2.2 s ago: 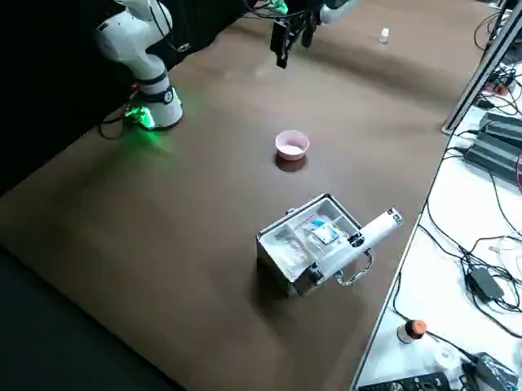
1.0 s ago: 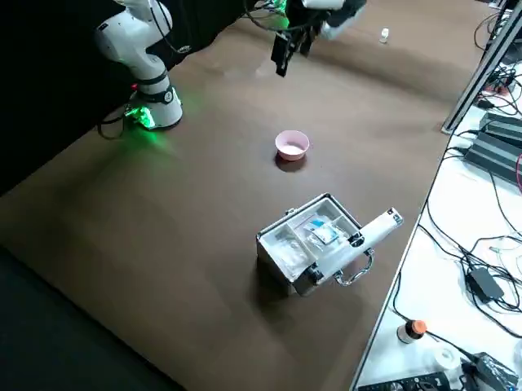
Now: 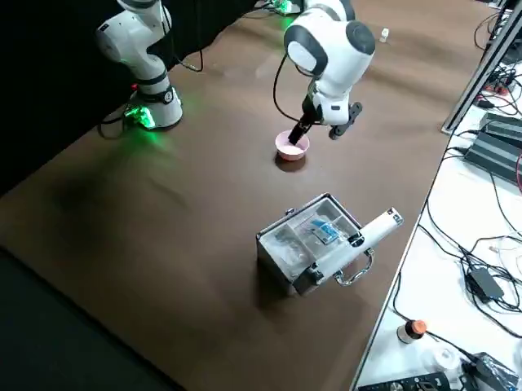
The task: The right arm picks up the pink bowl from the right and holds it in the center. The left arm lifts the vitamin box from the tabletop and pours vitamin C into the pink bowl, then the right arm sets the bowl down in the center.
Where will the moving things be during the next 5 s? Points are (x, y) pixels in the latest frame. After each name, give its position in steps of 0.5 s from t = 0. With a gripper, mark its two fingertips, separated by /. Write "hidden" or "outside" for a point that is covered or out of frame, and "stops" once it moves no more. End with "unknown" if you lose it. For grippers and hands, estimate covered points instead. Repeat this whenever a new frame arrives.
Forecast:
pink bowl: (292, 144) (292, 144) (292, 144) (292, 144) (293, 143) (295, 140) (297, 138) (307, 120) (322, 94) (331, 82) (341, 69)
robot's left gripper: outside outside outside outside (393, 2)/(409, 7) (381, 14)/(397, 18) (375, 19)/(390, 25) (372, 25)/(387, 30) (369, 33)/(384, 39) (370, 33)/(385, 38) (373, 36)/(380, 38)
robot's right gripper: (294, 145)/(309, 126) (287, 157)/(301, 139) (279, 165)/(293, 148) (276, 167)/(287, 154) (276, 164)/(283, 155) (275, 158)/(277, 157) (281, 153)/(282, 153) (293, 131)/(293, 130) (312, 94)/(312, 93) (317, 76)/(318, 76) (328, 66)/(329, 66)

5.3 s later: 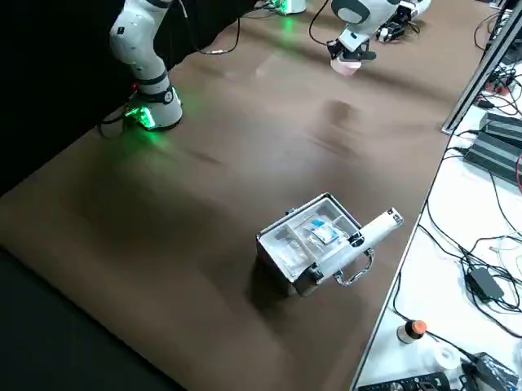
pink bowl: (346, 63) (350, 57) (353, 52) (356, 49) (357, 48) (358, 49) stops
small white vitamin bottle: (383, 35) (388, 32) (394, 28) (399, 24) (405, 20) hidden hidden hidden hidden hidden hidden
robot's left gripper: (373, 36)/(380, 38) (377, 35)/(383, 37) (381, 32)/(387, 33) (391, 27)/(398, 28) (398, 23)/(405, 24) (399, 21)/(407, 22) (394, 26)/(401, 26) (383, 33)/(389, 33) (382, 42)/(387, 42) (380, 48)/(384, 48) (380, 51)/(382, 51)
robot's right gripper: (329, 62)/(330, 62) (335, 53)/(335, 53) (336, 51)/(336, 51) (341, 44)/(342, 44) (342, 42)/(343, 42) (344, 43)/(344, 43) stops

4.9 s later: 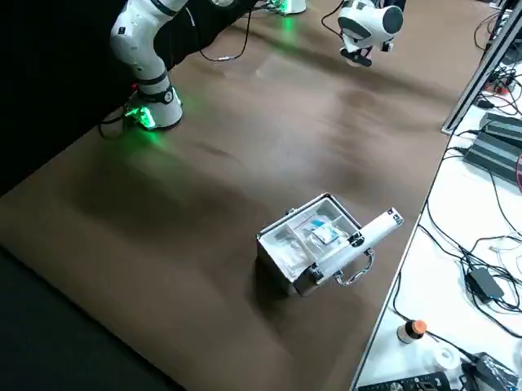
robot's left gripper: (381, 51)/(383, 51) (374, 51)/(375, 52) (369, 45)/(369, 45) (370, 45)/(369, 45) (372, 44)/(372, 44) (371, 45)/(370, 45) (370, 45)/(369, 45) stops

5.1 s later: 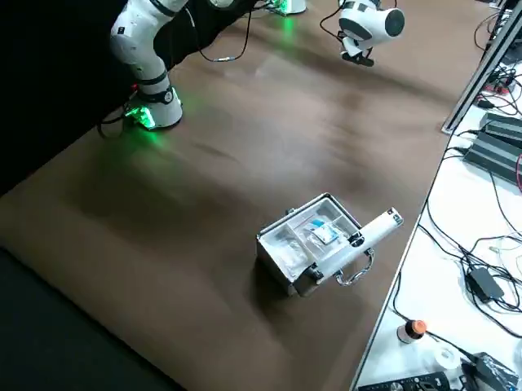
pink bowl: (356, 50) (356, 50) (356, 50) (356, 50) (356, 50) (356, 50) (354, 53) (351, 59) (350, 67) (351, 76) (351, 85)
small white vitamin bottle: hidden hidden hidden hidden hidden hidden hidden (409, 4) (405, 10) (400, 19) (395, 28)
robot's left gripper: (371, 43)/(366, 44) (370, 44)/(364, 45) (369, 44)/(363, 45) (373, 45)/(368, 45) (378, 45)/(377, 44) (378, 48)/(382, 46) (379, 38)/(387, 38) (396, 11)/(404, 12) (401, 7)/(409, 8) (400, 14)/(408, 14) (390, 27)/(397, 28)
robot's right gripper: (340, 46)/(340, 46) (340, 46)/(340, 46) (339, 46)/(339, 46) (339, 46)/(339, 46) (339, 46)/(339, 46) (339, 46)/(339, 46) (339, 47)/(339, 47) (334, 60)/(334, 60) (337, 77)/(337, 77) (336, 92)/(337, 92) (338, 93)/(339, 93)

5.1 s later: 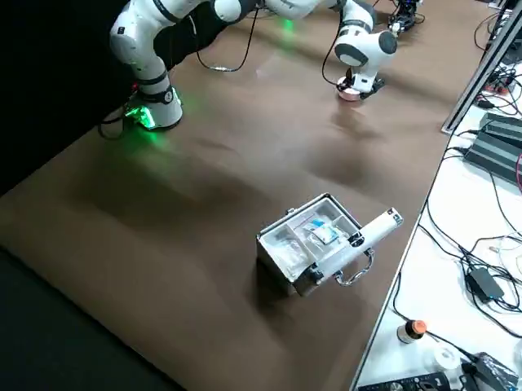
robot's left gripper: (387, 31)/(394, 32) (384, 34)/(391, 35) (384, 34)/(391, 35) (381, 33)/(388, 35) (379, 28)/(393, 32) (397, 15)/(415, 16) (405, 12)/(421, 12) (405, 10)/(422, 12) outside/(424, 3) outside outside
robot's right gripper: (339, 92)/(342, 90) (337, 85)/(351, 74) (346, 75)/(362, 61) (336, 68)/(352, 52) (320, 59)/(338, 41) (303, 46)/(324, 28) (295, 50)/(313, 31) (291, 41)/(311, 23) (289, 38)/(309, 21) stops

